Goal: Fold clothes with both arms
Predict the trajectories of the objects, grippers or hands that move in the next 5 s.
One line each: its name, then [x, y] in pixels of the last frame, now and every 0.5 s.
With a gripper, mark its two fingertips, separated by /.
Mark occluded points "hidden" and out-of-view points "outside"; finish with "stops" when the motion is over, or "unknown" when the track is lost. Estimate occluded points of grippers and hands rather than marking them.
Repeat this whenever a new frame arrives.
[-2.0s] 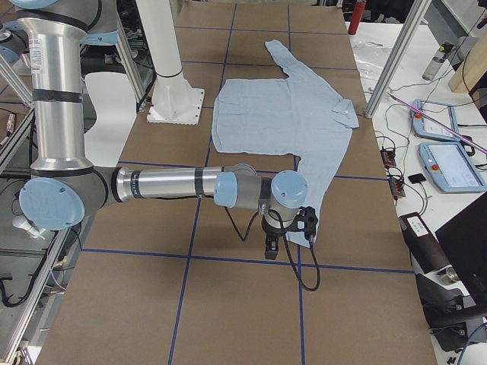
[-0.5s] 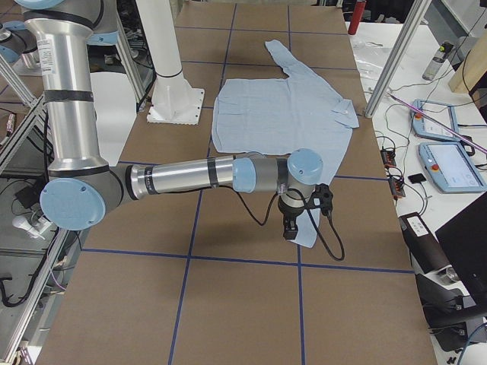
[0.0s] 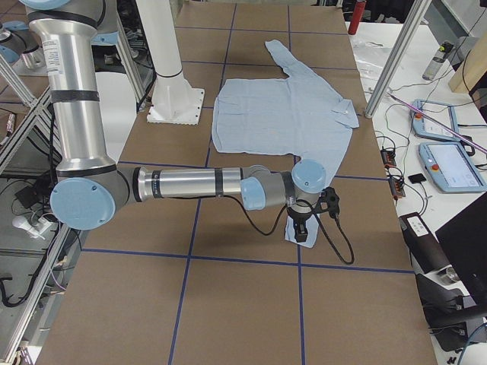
robot's right gripper: [293, 211]/[297, 236] [294, 214]/[298, 236] [297, 218]/[301, 240] [295, 221]/[299, 242] [293, 226]/[296, 245] [292, 229]/[295, 247] [289, 231]/[292, 247] [289, 231]/[291, 247] [291, 235]/[292, 239] [295, 230]/[295, 232] [307, 199]/[308, 200]

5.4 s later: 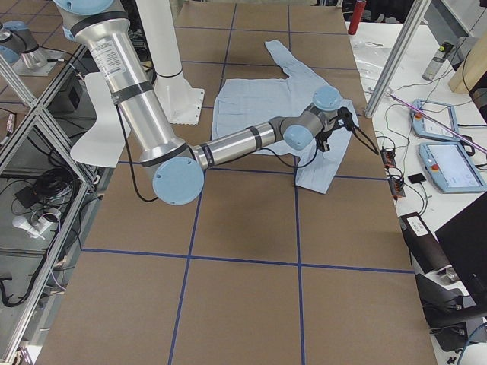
robot's left gripper: outside outside outside outside outside outside outside [285, 2]/[284, 8] [275, 22]/[278, 26] [268, 36]/[272, 41] [265, 37]/[269, 42]
robot's right gripper: [318, 150]/[318, 150] [319, 98]/[319, 99] [317, 85]/[317, 86] [311, 88]/[312, 89] [306, 90]/[306, 90] [302, 84]/[304, 87] [299, 74]/[306, 85] [299, 76]/[304, 88] [298, 89]/[303, 101] [293, 107]/[300, 119] [291, 111]/[297, 124]

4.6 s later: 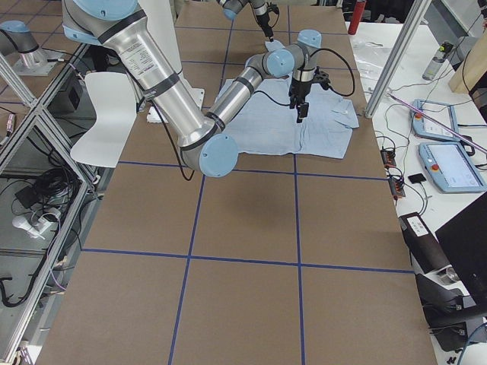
robot's left gripper: [267, 37]/[271, 42] [265, 37]/[269, 42] [264, 39]/[267, 43] [263, 41]/[266, 44] [263, 41]/[266, 44] [264, 42]/[265, 43] [265, 42]/[265, 42] [267, 39]/[267, 39] [281, 41]/[281, 41] [296, 49]/[296, 49] [306, 52]/[306, 52]
robot's right gripper: [292, 109]/[299, 122] [291, 111]/[297, 124] [291, 111]/[297, 124] [290, 111]/[296, 124] [290, 111]/[296, 124] [290, 112]/[296, 125] [290, 111]/[296, 124] [290, 112]/[296, 125] [289, 116]/[295, 129] [290, 120]/[296, 133] [289, 125]/[294, 138]

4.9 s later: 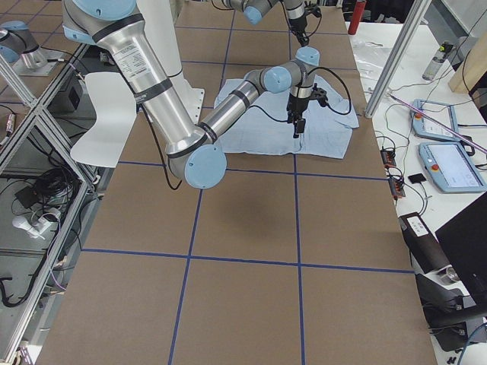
robot's left gripper: [304, 52]/[304, 52] [308, 55]/[308, 55] [302, 60]/[302, 60] [300, 65]/[300, 65] [301, 79]/[301, 79] [290, 104]/[290, 104] [289, 118]/[290, 119] [289, 111]/[293, 116] [291, 99]/[295, 103] [281, 75]/[282, 80] [271, 61]/[272, 66]
robot's right gripper: [289, 123]/[295, 137] [287, 127]/[293, 141] [286, 128]/[292, 142] [286, 130]/[291, 144] [286, 130]/[291, 144] [286, 126]/[291, 140] [282, 125]/[287, 140] [281, 126]/[286, 141] [275, 128]/[279, 144] [263, 121]/[264, 137] [242, 122]/[241, 137]

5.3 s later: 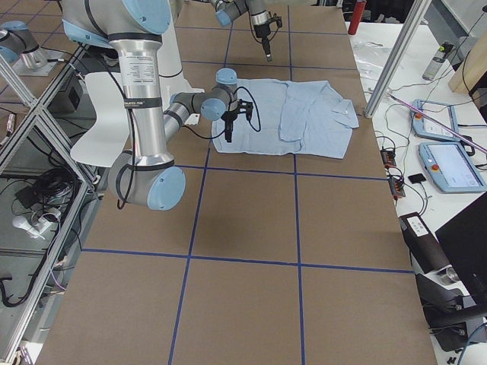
robot's left gripper: [269, 57]/[269, 62] [267, 56]/[268, 61] [267, 56]/[268, 61] [267, 56]/[268, 61] [267, 56]/[268, 61] [267, 56]/[268, 61] [267, 56]/[268, 61] [267, 56]/[268, 61] [267, 56]/[268, 61] [265, 56]/[267, 61] [247, 64]/[249, 70]
robot's right gripper: [232, 127]/[230, 141] [225, 139]/[224, 154] [225, 143]/[223, 157] [224, 145]/[223, 158] [224, 146]/[223, 157] [222, 147]/[221, 156] [221, 148]/[221, 156] [221, 150]/[220, 156] [220, 152]/[220, 152] [222, 147]/[222, 147] [224, 145]/[224, 146]

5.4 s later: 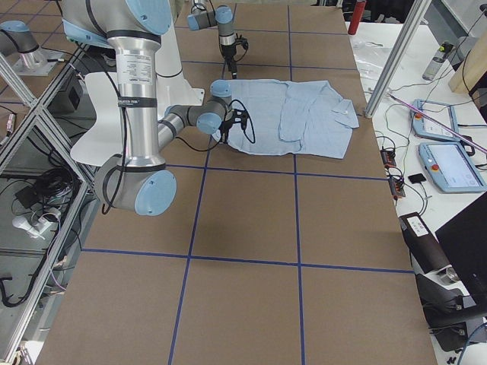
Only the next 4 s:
robot's left gripper: [231, 71]/[234, 78] [227, 72]/[231, 79] [227, 70]/[231, 79] [226, 70]/[229, 79] [224, 70]/[227, 79] [223, 71]/[226, 80] [222, 73]/[225, 82] stops

